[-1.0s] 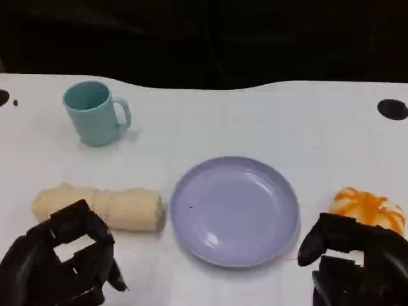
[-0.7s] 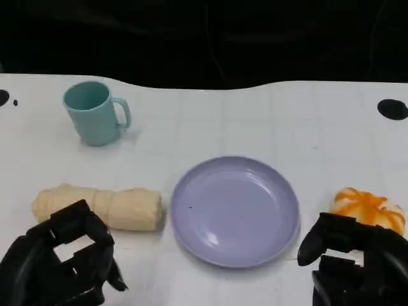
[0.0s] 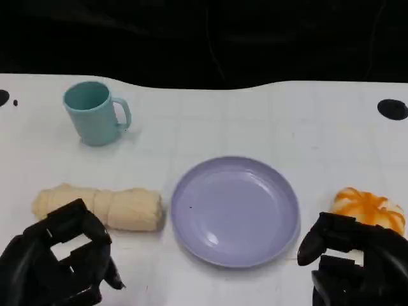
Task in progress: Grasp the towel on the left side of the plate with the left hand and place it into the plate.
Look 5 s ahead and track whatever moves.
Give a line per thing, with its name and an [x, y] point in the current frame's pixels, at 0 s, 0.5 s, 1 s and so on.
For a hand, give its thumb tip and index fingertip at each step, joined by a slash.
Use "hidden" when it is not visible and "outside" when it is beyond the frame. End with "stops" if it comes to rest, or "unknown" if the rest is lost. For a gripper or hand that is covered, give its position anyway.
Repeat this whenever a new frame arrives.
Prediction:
rolled beige towel: [98, 208] [98, 208] [98, 208] [98, 208] [91, 210] [85, 211] [113, 196] [141, 180] [175, 172] [217, 177] [242, 207]
left black robot hand: [106, 244]/[110, 241] [120, 240]/[127, 203] [118, 250]/[122, 162] [112, 233]/[131, 152] [105, 230]/[127, 171] [99, 228]/[124, 190] [123, 216]/[148, 173] [148, 205]/[172, 157] [179, 199]/[203, 150] [220, 204]/[245, 159] [223, 217]/[261, 150]
right black robot hand: [314, 274]/[301, 263] [313, 275]/[300, 265] [314, 274]/[300, 264] [314, 278]/[300, 268] [313, 279]/[299, 270] [312, 280]/[298, 272] [312, 281]/[298, 273] [312, 281]/[298, 274] [310, 284]/[295, 276] [304, 289]/[289, 281] [304, 288]/[289, 281]

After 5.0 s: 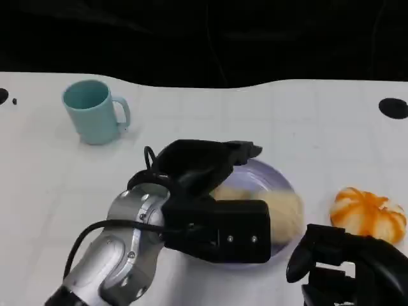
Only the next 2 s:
left black robot hand: [223, 217]/[261, 150] [214, 207]/[251, 128] [179, 207]/[212, 158] [144, 207]/[174, 187] [123, 207]/[151, 205]

